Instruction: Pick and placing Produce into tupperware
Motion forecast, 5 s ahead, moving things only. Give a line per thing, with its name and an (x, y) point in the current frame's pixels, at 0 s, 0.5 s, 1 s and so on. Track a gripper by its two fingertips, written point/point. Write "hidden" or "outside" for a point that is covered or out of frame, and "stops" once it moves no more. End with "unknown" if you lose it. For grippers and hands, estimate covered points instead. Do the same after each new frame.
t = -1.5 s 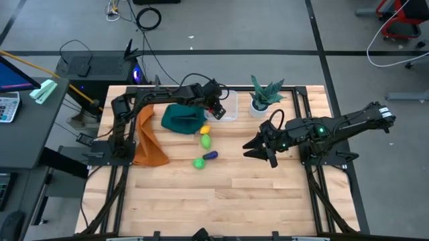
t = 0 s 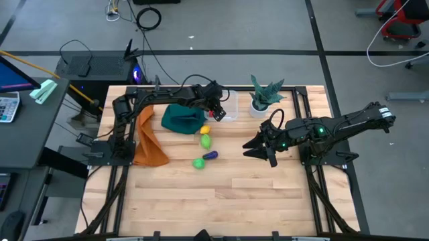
robot's left gripper: (216, 105)/(222, 111) (217, 105)/(223, 111) (218, 100)/(224, 107) (224, 133)/(230, 140) (203, 153)/(209, 160) (185, 158)/(192, 164) (172, 155)/(178, 160) (184, 154)/(187, 160) (193, 153)/(195, 161) (193, 156)/(196, 170) (198, 154)/(200, 169)
robot's right gripper: (243, 153)/(243, 148) (243, 153)/(243, 148) (247, 154)/(245, 148) (266, 148)/(264, 142) (271, 148)/(269, 142) (267, 150)/(265, 144) (261, 149)/(260, 143) (250, 149)/(250, 144) (244, 146)/(244, 141) stops

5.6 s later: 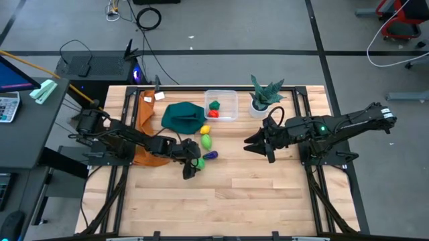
round green toy fruit: (198, 163) (198, 163) (198, 163) (198, 164) (202, 163) (210, 160) (218, 157) (222, 137) (217, 111) (214, 96) (218, 94)
robot's left gripper: (200, 156)/(201, 170) (201, 157)/(201, 171) (201, 156)/(201, 170) (201, 158)/(200, 172) (201, 159)/(201, 171) (203, 160)/(204, 169) (220, 156)/(221, 166) (223, 134)/(225, 144) (216, 108)/(220, 116) (213, 96)/(218, 104) (218, 91)/(222, 99)

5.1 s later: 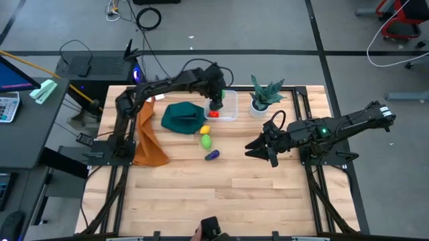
red toy strawberry: (213, 114) (213, 114) (214, 114) (216, 114) (219, 114) (221, 114) hidden hidden hidden (224, 114) (225, 114)
round green toy fruit: (219, 94) (217, 100) (215, 106) (213, 109) (212, 111) (211, 112) hidden hidden hidden (212, 113) hidden
robot's left gripper: (218, 93)/(222, 101) (216, 96)/(220, 104) (214, 101)/(218, 108) (214, 101)/(218, 109) (214, 100)/(219, 109) (217, 91)/(222, 100) (226, 105)/(230, 116) (258, 133)/(260, 143) (263, 155)/(264, 162) (257, 134)/(258, 138) (218, 121)/(218, 122)
robot's right gripper: (245, 153)/(245, 148) (245, 153)/(245, 148) (245, 153)/(245, 148) (245, 153)/(245, 148) (245, 153)/(245, 148) (245, 153)/(245, 148) (256, 155)/(254, 149) (272, 150)/(269, 145) (277, 155)/(274, 149) (279, 149)/(276, 144) (276, 143)/(274, 138)

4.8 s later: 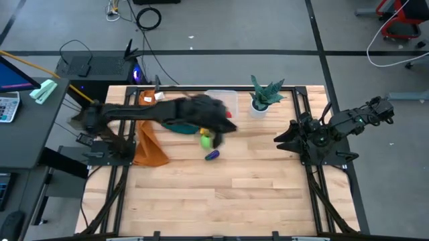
robot's left gripper: (237, 126)/(237, 129) (198, 127)/(198, 127) (181, 131)/(181, 131) (173, 133)/(173, 133) (172, 133)/(172, 134) (172, 126)/(172, 127) (171, 120)/(172, 122) (171, 119)/(171, 122) (171, 124)/(172, 127) stops
robot's right gripper: (277, 146)/(274, 141) (268, 139)/(268, 134) (242, 143)/(244, 138) (244, 133)/(246, 129) (264, 129)/(265, 126) (261, 139)/(262, 137) (255, 142)/(256, 138) (240, 136)/(240, 132) (223, 146)/(223, 137) (220, 156)/(218, 146) (219, 158)/(217, 148)

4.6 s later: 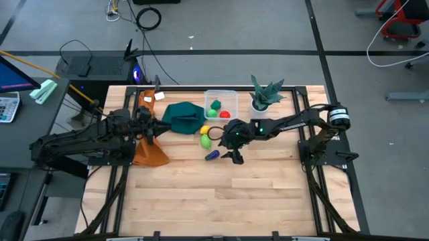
purple toy eggplant: (212, 155) (212, 155) (212, 155) (212, 155) (212, 155) (212, 155) (212, 156) (212, 157) (212, 154) (212, 136) (211, 117)
robot's right gripper: (220, 157)/(218, 147) (219, 159)/(217, 149) (217, 159)/(215, 149) (216, 159)/(214, 149) (212, 158)/(210, 149) (215, 161)/(213, 152) (215, 159)/(213, 153) (214, 159)/(213, 154) (214, 157)/(213, 152) (216, 145)/(215, 140) (206, 119)/(206, 113)

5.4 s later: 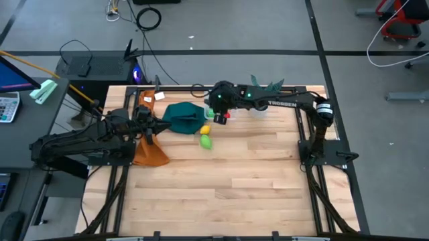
purple toy eggplant: (211, 102) hidden hidden hidden hidden hidden hidden (230, 109) (230, 109) (231, 109) hidden
robot's right gripper: (213, 106)/(214, 101) (214, 102)/(216, 97) (224, 103)/(226, 99) (227, 101)/(229, 97) (228, 105)/(230, 102) (227, 107)/(229, 103) (229, 110)/(231, 107) (227, 112)/(231, 108) (227, 112)/(230, 107) (215, 115)/(216, 109) (208, 140)/(207, 130)

